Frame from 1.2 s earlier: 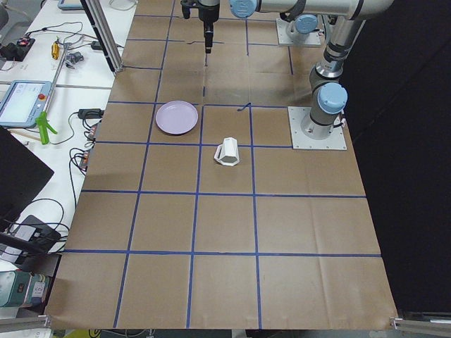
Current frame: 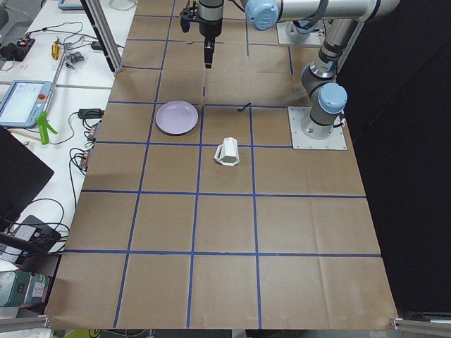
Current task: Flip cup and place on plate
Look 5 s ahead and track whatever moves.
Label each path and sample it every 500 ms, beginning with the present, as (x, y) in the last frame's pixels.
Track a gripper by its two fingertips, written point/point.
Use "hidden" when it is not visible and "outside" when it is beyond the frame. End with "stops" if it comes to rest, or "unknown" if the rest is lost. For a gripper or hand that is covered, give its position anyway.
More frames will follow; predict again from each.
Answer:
white faceted cup: (228, 152) (228, 152) (228, 152) (228, 152) (228, 152) (228, 152) (228, 152) hidden hidden hidden (184, 109)
black robot gripper: (209, 68)/(209, 65) (215, 105)/(215, 101) (221, 141)/(222, 137) (226, 159)/(227, 153) (228, 158)/(229, 151) (228, 157)/(229, 150) (226, 152)/(226, 146) (219, 139)/(220, 135) (212, 127)/(213, 124) (198, 116)/(199, 113) (183, 106)/(184, 103)

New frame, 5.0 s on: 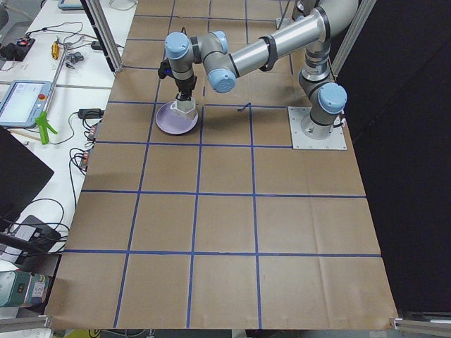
black robot gripper: (183, 106)/(184, 103) (180, 107)/(181, 104) (177, 108)/(178, 105) (184, 92)/(184, 88) (192, 74)/(191, 68) (199, 61)/(197, 55) (205, 57)/(203, 50) stops

